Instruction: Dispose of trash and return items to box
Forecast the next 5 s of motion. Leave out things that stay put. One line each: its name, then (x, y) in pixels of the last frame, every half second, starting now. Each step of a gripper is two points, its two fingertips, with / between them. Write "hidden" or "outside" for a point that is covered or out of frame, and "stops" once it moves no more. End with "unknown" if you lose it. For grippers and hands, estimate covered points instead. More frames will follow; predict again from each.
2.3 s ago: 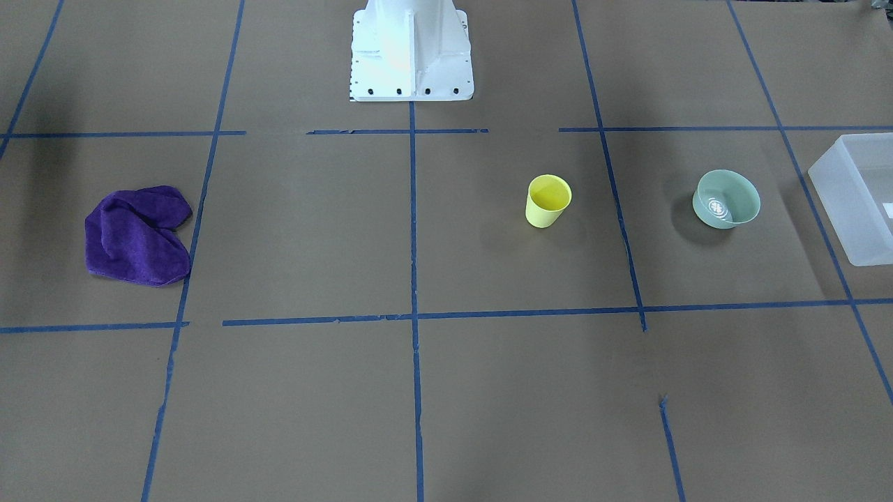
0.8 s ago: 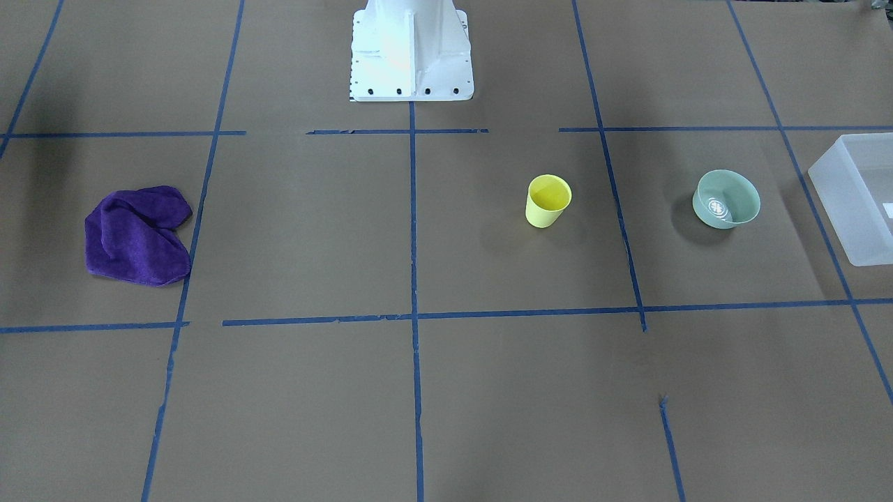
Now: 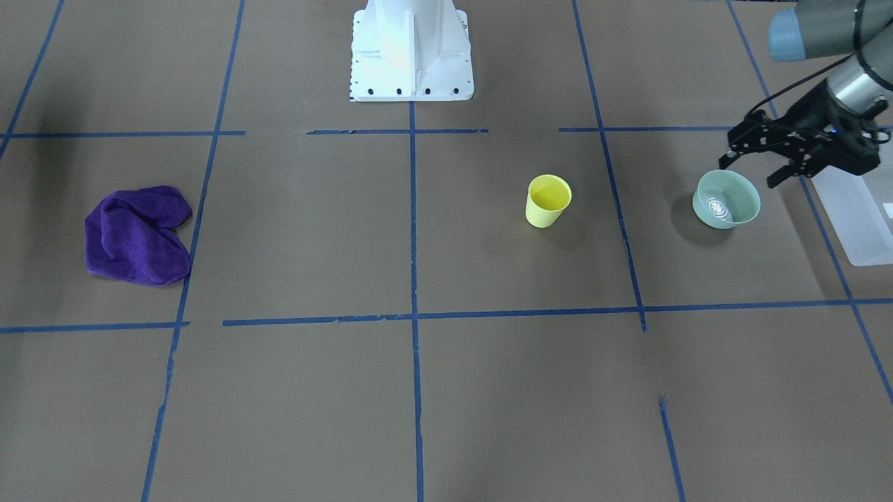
yellow cup: (547, 201) (547, 201) (547, 201) (547, 201) (546, 200) (545, 196) (583, 189) (667, 179) hidden hidden hidden
robot's left gripper: (771, 185)/(727, 167) (669, 179)/(626, 171) (608, 187)/(563, 187) (596, 194)/(551, 196) (587, 201)/(547, 203) (568, 205)/(554, 205) (575, 196)/(573, 196) (731, 188)/(729, 188) outside outside outside

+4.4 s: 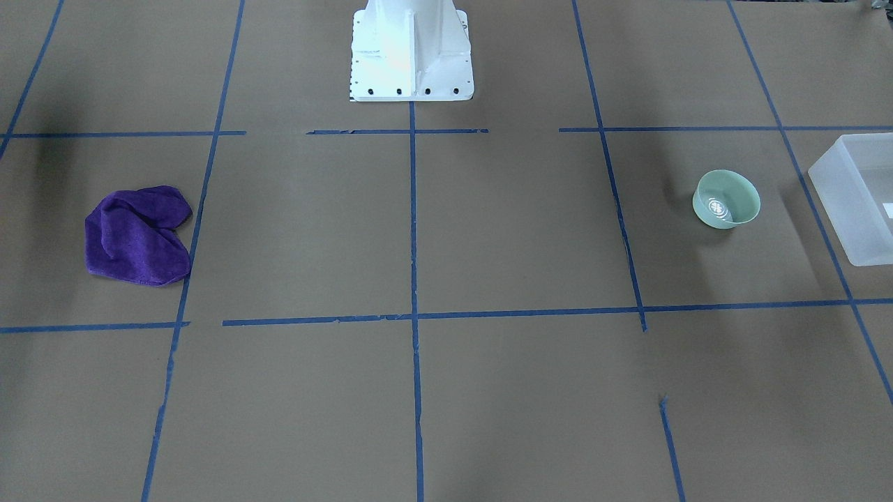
robot's left gripper: outside outside outside outside outside/(883, 200) outside outside outside outside outside outside
robot's right gripper: outside outside outside outside outside (8, 178)/outside (51, 172)/(0, 186) (124, 184)/(76, 189) (141, 201)/(98, 200) (136, 212)/(128, 211) (95, 198)/(92, 198)

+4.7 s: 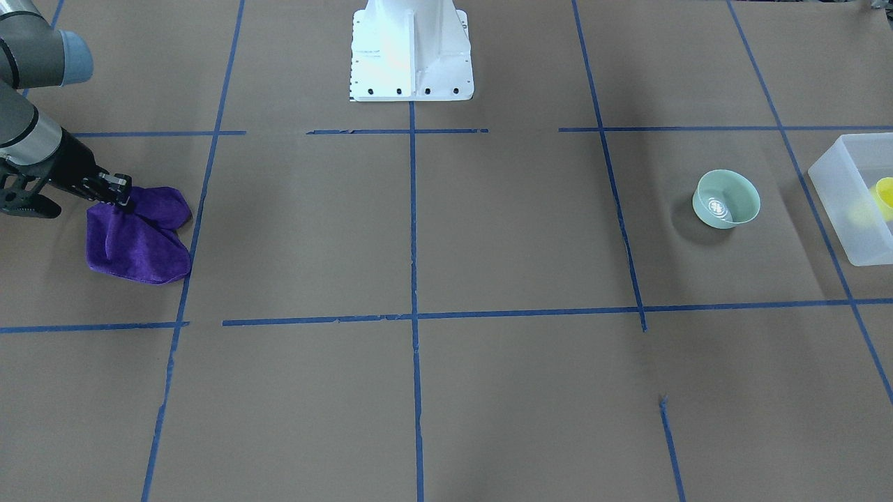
pale green bowl: (726, 199) (726, 199) (726, 199) (726, 199) (726, 199) (726, 199) (726, 199) (726, 199) (726, 199) (758, 190) (797, 178)
robot's left gripper: outside outside (855, 176)/(814, 162) (824, 179)/(786, 164) (822, 179)/(784, 164) (809, 181)/(771, 166) (803, 191)/(761, 182) (782, 193)/(741, 187) (760, 196)/(720, 190) (742, 202)/(727, 199) (736, 192)/(734, 192)
robot's right gripper: (132, 210)/(130, 209) (61, 191)/(59, 191) outside outside outside outside outside outside outside outside outside

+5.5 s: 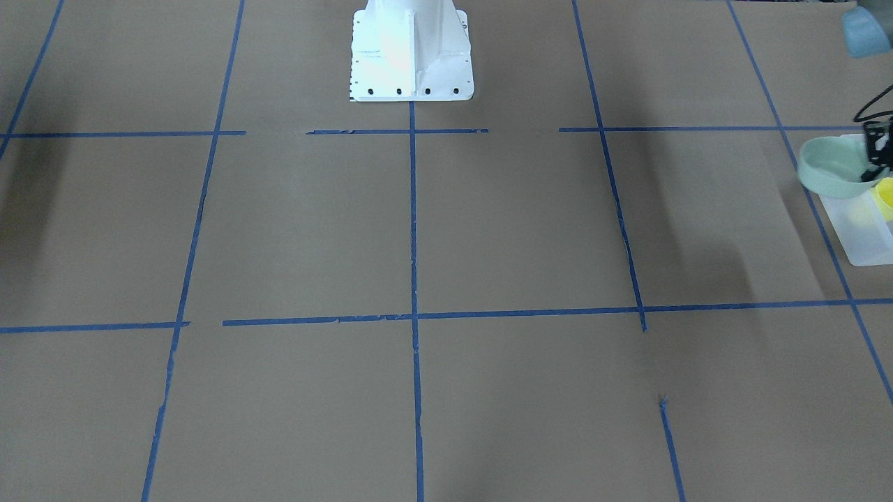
robot's left gripper: (862, 184)/(860, 183) outside outside outside outside outside outside outside outside outside outside

